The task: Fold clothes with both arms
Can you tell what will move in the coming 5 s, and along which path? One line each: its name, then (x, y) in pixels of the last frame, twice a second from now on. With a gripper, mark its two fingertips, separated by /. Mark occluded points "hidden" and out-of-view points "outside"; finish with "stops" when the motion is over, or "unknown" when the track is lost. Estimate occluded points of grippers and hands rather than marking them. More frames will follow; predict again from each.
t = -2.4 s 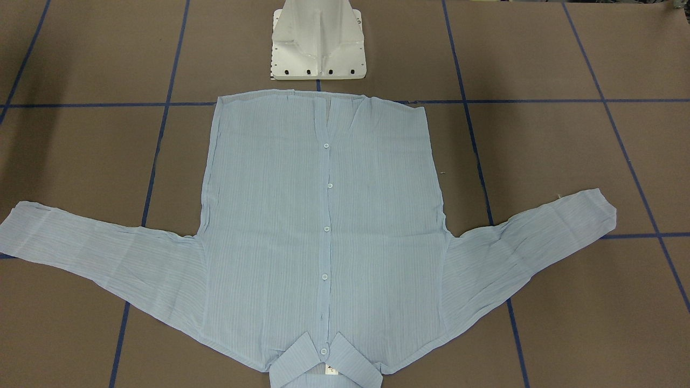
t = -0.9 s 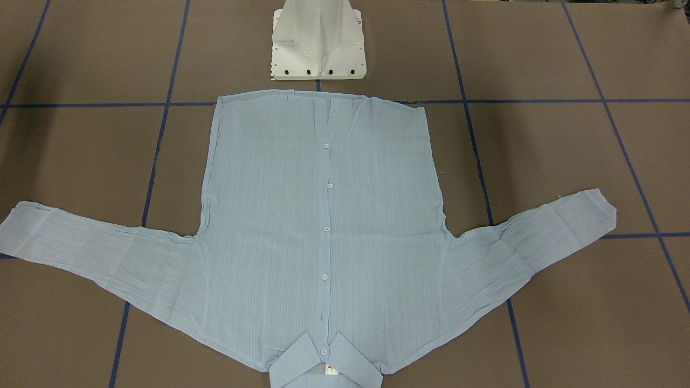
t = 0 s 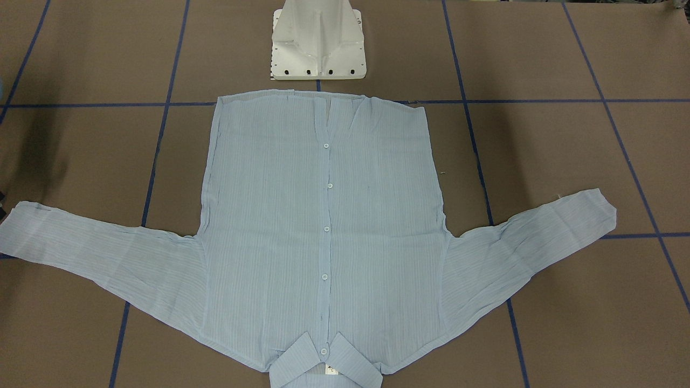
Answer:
light blue button-up shirt: (318, 238) (318, 238) (318, 238) (318, 238) (321, 239) (323, 239) (332, 239) (341, 239) (346, 238) stops
robot's right gripper: (1, 217)/outside (17, 222)/outside (20, 227)/(6, 226) (18, 229)/(18, 229) (19, 229)/(18, 229) (41, 245)/(41, 245) (166, 258)/(166, 258) (289, 224)/(289, 224) (346, 210)/(346, 211) (364, 211)/(364, 211) (384, 209)/(375, 213)

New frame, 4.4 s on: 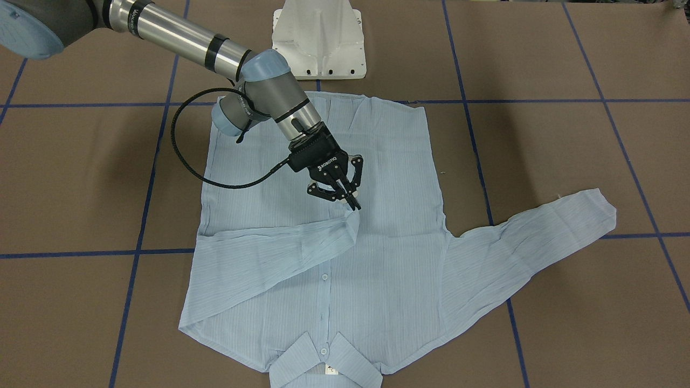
robot's left gripper: outside outside outside outside outside/(686, 155) (674, 182)/(641, 175) (624, 193)/(599, 190) (610, 196)/(585, 193) (609, 197)/(585, 195) (606, 197)/(585, 195) (601, 196)/(581, 194)
robot's right gripper: (359, 210)/(358, 211) (382, 210)/(377, 212) (392, 212)/(358, 221) (295, 256)/(246, 261) (114, 264)/(57, 276) (40, 239)/outside (36, 236)/outside stops

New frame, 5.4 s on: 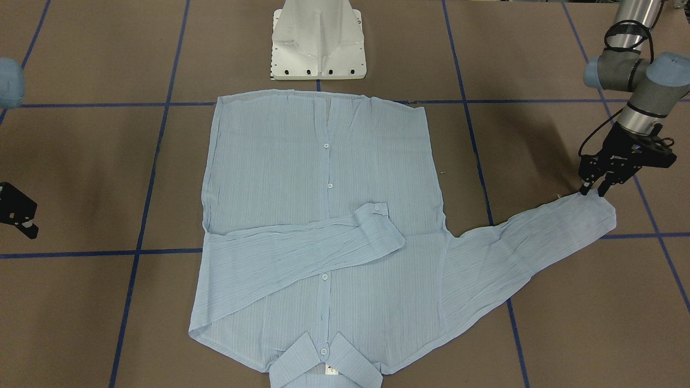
light blue button-up shirt: (350, 238) (348, 238) (345, 238) (341, 238) (334, 238) (327, 237) stops
robot's left gripper: (600, 196)/(582, 194) (595, 197)/(595, 197) (571, 201)/(570, 201) (508, 208)/(508, 208) (385, 207)/(384, 206) (321, 201)/(321, 201) (290, 198)/(287, 197) (305, 191)/(274, 178) (355, 190)/(319, 175) (411, 165)/(377, 149) (463, 154)/(429, 146)
robot's right gripper: (34, 235)/outside (34, 235)/outside (35, 235)/outside (34, 235)/outside (34, 236)/outside (34, 235)/outside (34, 236)/outside (49, 231)/outside (135, 200)/(85, 207) (215, 146)/(175, 148) (222, 124)/(184, 124)

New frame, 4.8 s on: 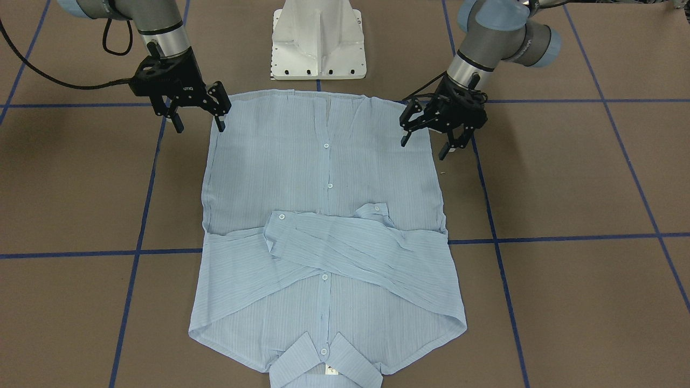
robot's left gripper: (450, 157)/(416, 147) (462, 140)/(429, 135) (447, 119)/(417, 117) (429, 124)/(412, 123) (426, 124)/(413, 123) (426, 120)/(412, 119) (423, 118)/(413, 118) (418, 118)/(418, 118) (413, 117)/(413, 117) stops
robot's right gripper: (222, 126)/(184, 127) (222, 123)/(185, 123) (223, 123)/(185, 124) (224, 124)/(187, 125) (224, 125)/(187, 126) (225, 127)/(187, 128) (226, 127)/(188, 128) (229, 127)/(193, 129) (233, 122)/(199, 125) (239, 112)/(212, 114) (233, 106)/(213, 106)

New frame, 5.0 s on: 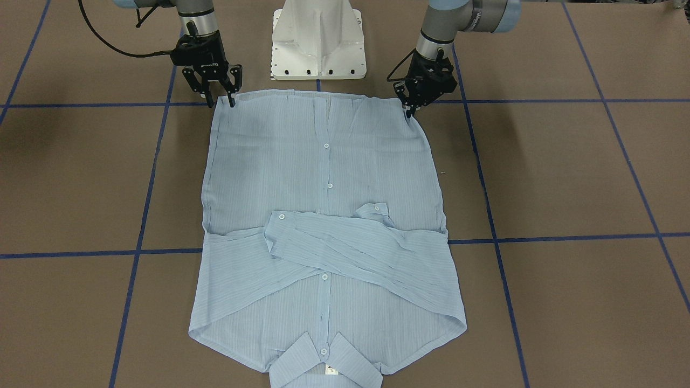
light blue button-up shirt: (327, 237) (327, 237) (327, 237) (327, 237) (327, 237) (325, 222) (323, 201) (321, 180) (327, 152) (329, 164) (330, 188)
robot's left gripper: (409, 118)/(409, 118) (410, 119)/(410, 119) (410, 119)/(409, 119) (410, 119)/(410, 119) (411, 119)/(411, 119) (411, 117)/(410, 117) (413, 110)/(413, 110) (421, 49)/(421, 49) (417, 4)/(417, 4) (427, 51)/(426, 51) (444, 109)/(444, 109)
robot's right gripper: (233, 106)/(213, 107) (234, 102)/(216, 102) (233, 99)/(218, 100) (226, 101)/(216, 101) (225, 102)/(214, 102) (221, 103)/(220, 103) (218, 94)/(218, 94) (205, 31)/(205, 31) (207, 8)/(207, 8) (188, 32)/(188, 32) (210, 95)/(210, 95)

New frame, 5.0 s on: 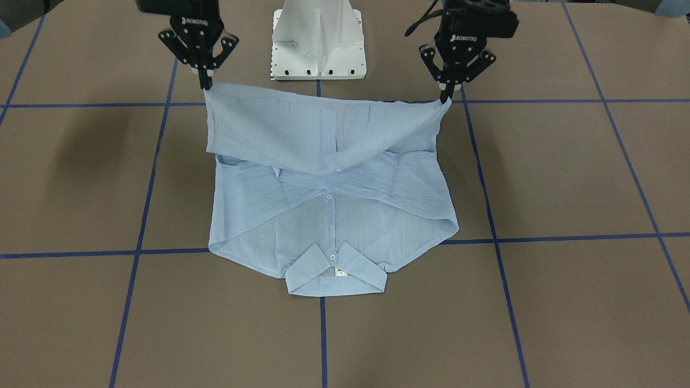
light blue button-up shirt: (330, 188) (332, 200) (334, 212) stops
robot's left gripper: (445, 103)/(444, 103) (443, 187)/(443, 187) (457, 240)/(457, 240) (459, 253)/(459, 253) (458, 252)/(454, 252) (469, 233)/(432, 227) (482, 197)/(443, 190) (463, 178)/(429, 172) (449, 168)/(425, 163) (444, 160)/(423, 156) (433, 159)/(433, 159)
robot's right gripper: (207, 89)/(207, 89) (225, 176)/(225, 176) (215, 225)/(215, 225) (219, 231)/(219, 231) (220, 230)/(215, 230) (226, 223)/(191, 220) (220, 213)/(177, 211) stops

